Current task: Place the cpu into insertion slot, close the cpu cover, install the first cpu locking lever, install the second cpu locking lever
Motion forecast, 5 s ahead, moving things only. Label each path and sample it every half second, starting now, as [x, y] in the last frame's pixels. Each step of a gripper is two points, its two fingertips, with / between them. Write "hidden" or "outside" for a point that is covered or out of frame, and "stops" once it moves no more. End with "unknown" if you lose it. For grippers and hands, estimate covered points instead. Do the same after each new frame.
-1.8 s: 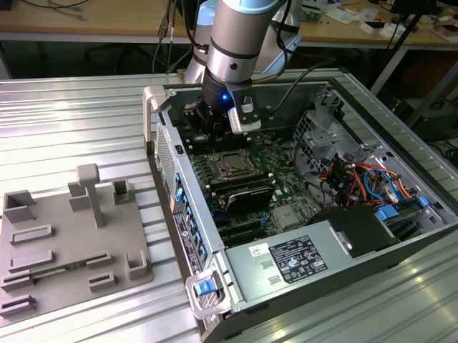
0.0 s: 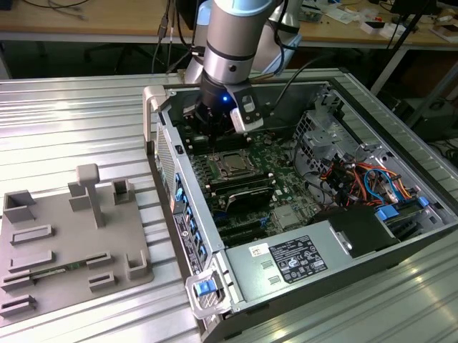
gripper: [212, 143]/[212, 143] [212, 141]/[212, 141] [220, 141]/[220, 141] [226, 140]/[225, 140] stops

